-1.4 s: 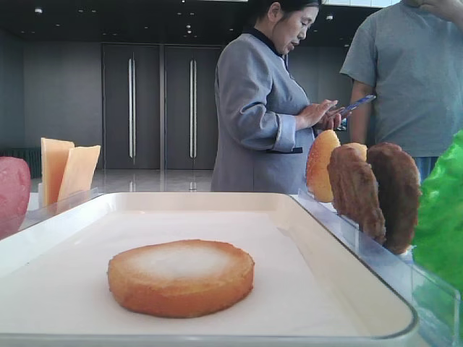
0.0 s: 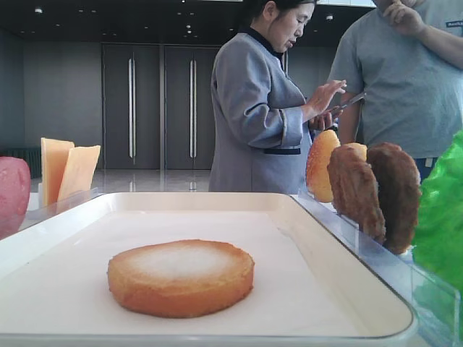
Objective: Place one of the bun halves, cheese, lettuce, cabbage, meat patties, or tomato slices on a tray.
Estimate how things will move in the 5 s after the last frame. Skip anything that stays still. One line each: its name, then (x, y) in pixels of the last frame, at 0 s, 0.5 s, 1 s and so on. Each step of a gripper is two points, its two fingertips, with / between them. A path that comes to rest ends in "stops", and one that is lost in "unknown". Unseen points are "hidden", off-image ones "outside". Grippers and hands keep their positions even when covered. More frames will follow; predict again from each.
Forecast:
green lettuce leaf: (462, 233) (462, 233) (462, 233) (462, 233) (462, 233) (462, 233) (462, 233) (462, 233) (462, 233) (462, 229) (453, 201)

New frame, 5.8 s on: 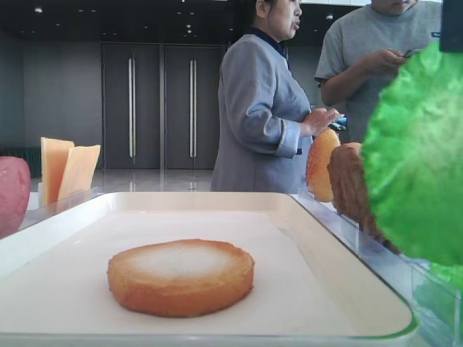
green lettuce leaf: (438, 153) (370, 96) (238, 51) (128, 45) (81, 74) (93, 104) (141, 123) (127, 135) (126, 166) (135, 176) (137, 183)
robot's right gripper: (459, 49)/(460, 49) outside outside outside outside (119, 52)/(120, 53) (175, 62)/(176, 64) (156, 82)/(157, 84) (156, 105)/(156, 107) (163, 115)/(163, 116) (164, 120)/(164, 122)

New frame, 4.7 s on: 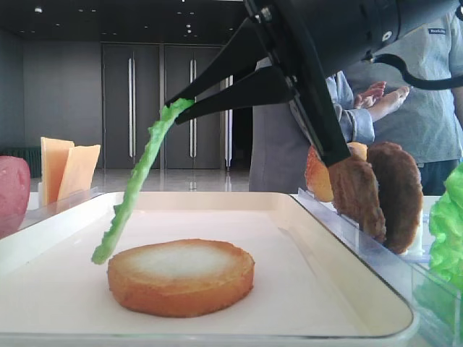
green lettuce leaf: (137, 179) (136, 186) (120, 190) (119, 191) (134, 186) (140, 192) (142, 195) (146, 201) (156, 205) (165, 226) (171, 242)
robot's right gripper: (164, 118)/(165, 119) (160, 121)/(161, 122) (153, 140)/(154, 141) (145, 122)/(146, 123) (162, 121)/(163, 122) (167, 129)/(168, 130) (168, 130)/(169, 131) (172, 136)/(173, 138) (186, 138)/(190, 144) (180, 129)/(198, 159) (178, 117)/(220, 182)

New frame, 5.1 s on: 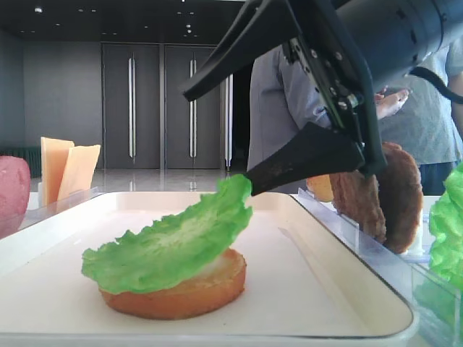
green lettuce leaf: (171, 244) (182, 262) stops
robot's right gripper: (184, 117)/(229, 182) (254, 81)/(306, 133) (369, 37)/(427, 62) (404, 27)/outside outside outside stops

